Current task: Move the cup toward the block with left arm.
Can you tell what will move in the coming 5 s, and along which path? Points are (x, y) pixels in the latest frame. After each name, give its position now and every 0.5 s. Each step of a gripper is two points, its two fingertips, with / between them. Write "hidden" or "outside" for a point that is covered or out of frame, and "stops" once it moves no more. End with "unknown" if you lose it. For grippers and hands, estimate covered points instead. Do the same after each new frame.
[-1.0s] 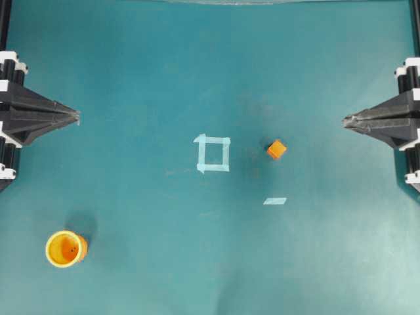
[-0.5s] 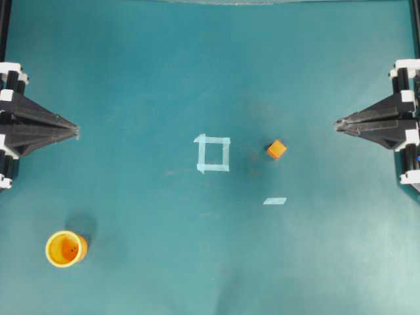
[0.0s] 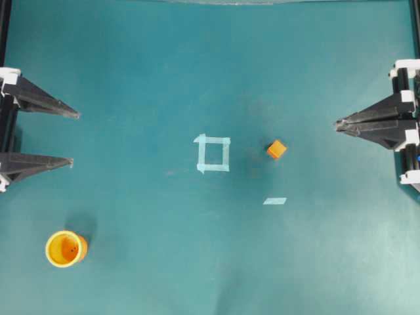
robot's left gripper: (77, 108)/(67, 164) (73, 141)/(57, 195) (62, 183)/(35, 232) (63, 220)/(32, 264) (80, 238)/(50, 279) (85, 242)/(54, 283) (95, 230)/(66, 271) (92, 233)/(62, 274) (86, 231)/(58, 272) stops

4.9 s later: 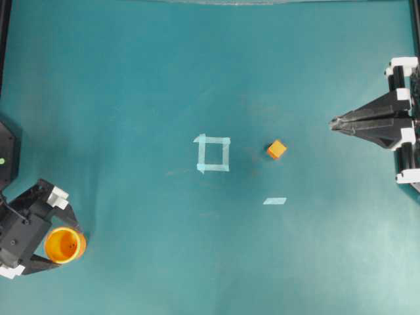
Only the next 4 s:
orange cup: (65, 245) (65, 245) (65, 247) (69, 250) (78, 254) (107, 237) (154, 160) (201, 134) (237, 125)
robot's left gripper: (86, 230)/(58, 270) (85, 230)/(60, 271) (84, 231)/(60, 270) (86, 237)/(64, 272) (92, 244)/(71, 277) (119, 227)/(102, 264) (164, 147)/(162, 186) (206, 118)/(210, 156) (248, 107)/(253, 145)

